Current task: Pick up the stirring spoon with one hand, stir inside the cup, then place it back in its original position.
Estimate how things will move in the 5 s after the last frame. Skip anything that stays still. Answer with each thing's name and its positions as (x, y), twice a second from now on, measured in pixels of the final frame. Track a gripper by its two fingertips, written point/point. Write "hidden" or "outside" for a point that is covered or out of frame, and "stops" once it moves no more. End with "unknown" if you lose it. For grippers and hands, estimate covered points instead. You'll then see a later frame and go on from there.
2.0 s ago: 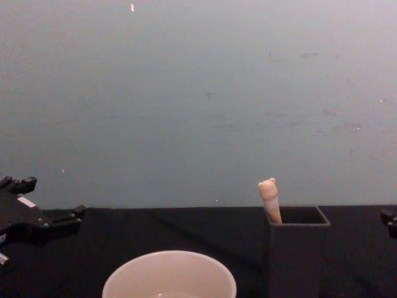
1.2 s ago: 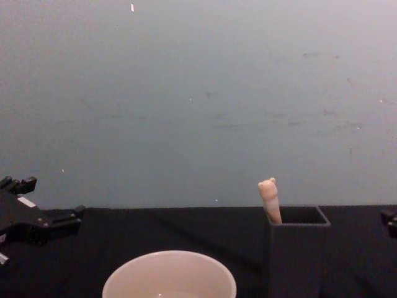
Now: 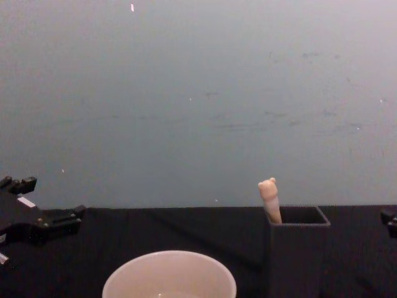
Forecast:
spoon with bear-shaped handle: (284, 248) (284, 248) (284, 248) (284, 248) (284, 248) (284, 248) (284, 248) (284, 248) (283, 246) (284, 235) (290, 193)
robot's right gripper: (388, 216)/outside (374, 204)/outside (327, 197)/(368, 176) (275, 212)/(315, 191) (252, 212)/(293, 191) (245, 209)/(286, 189) (246, 208)/(286, 189) (254, 204)/(277, 193) (264, 200)/(272, 196) (264, 200)/(273, 196) (281, 146)/(290, 143)

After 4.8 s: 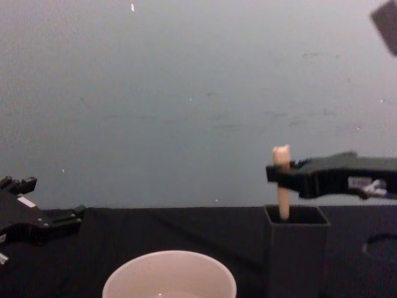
spoon with bear-shaped handle: (285, 220) (298, 151) (296, 126) (256, 161) (216, 197) (183, 228) (179, 239) (179, 245) (189, 247) (194, 253) (184, 269)
robot's right gripper: (273, 170)/(282, 167) (294, 101)/(304, 99) (293, 77)/(303, 76) (239, 82)/(249, 81) (192, 133)/(203, 130) (176, 178)/(187, 173) (172, 193)/(184, 188) (173, 201)/(184, 196) (180, 202)/(191, 197) (197, 204)/(208, 198) (186, 226)/(198, 219)

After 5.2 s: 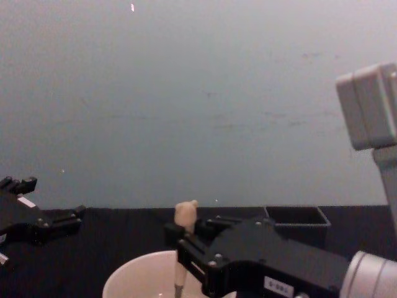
spoon with bear-shaped handle: (180, 276) (166, 264) (183, 254) (199, 251) (199, 266) (178, 272) (166, 263) (177, 245) (192, 247) (198, 262) (182, 272)
robot's right gripper: (173, 229)/(185, 222) (158, 221)/(170, 214) (175, 211)/(186, 206) (194, 209)/(205, 203) (196, 221)/(208, 214) (172, 227)/(184, 220) (156, 219)/(168, 212) (172, 204)/(183, 198) (189, 202)/(200, 196) (198, 219)/(209, 212) (179, 226)/(191, 219)

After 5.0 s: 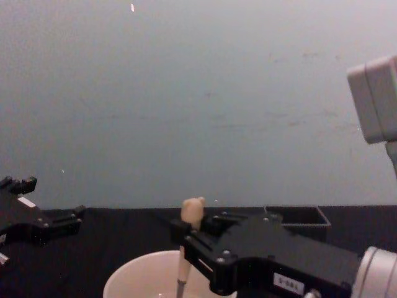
spoon with bear-shaped handle: (182, 272) (171, 257) (178, 247) (186, 238) (199, 189) (234, 131) (258, 151) (282, 171) (300, 193) (298, 222) (297, 236)
robot's right gripper: (179, 226)/(191, 219) (160, 209)/(172, 203) (174, 204)/(185, 198) (179, 203)/(190, 198) (194, 142)/(205, 138) (244, 67)/(255, 64) (289, 74)/(299, 71) (304, 101)/(314, 97) (298, 155)/(307, 150) (293, 186)/(303, 181) (291, 194)/(300, 189)

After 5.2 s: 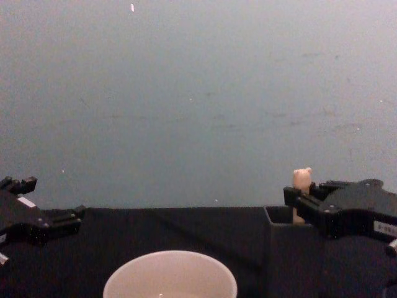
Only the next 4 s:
spoon with bear-shaped handle: (297, 237) (289, 242) (282, 246) stops
robot's right gripper: (291, 193)/(300, 188) (282, 196)/(306, 183) (272, 201)/(315, 178) (271, 185)/(316, 164) (327, 139)/(376, 129) (331, 220)/(378, 203) (331, 222)/(377, 205) (331, 220)/(378, 203) (331, 219)/(378, 202)

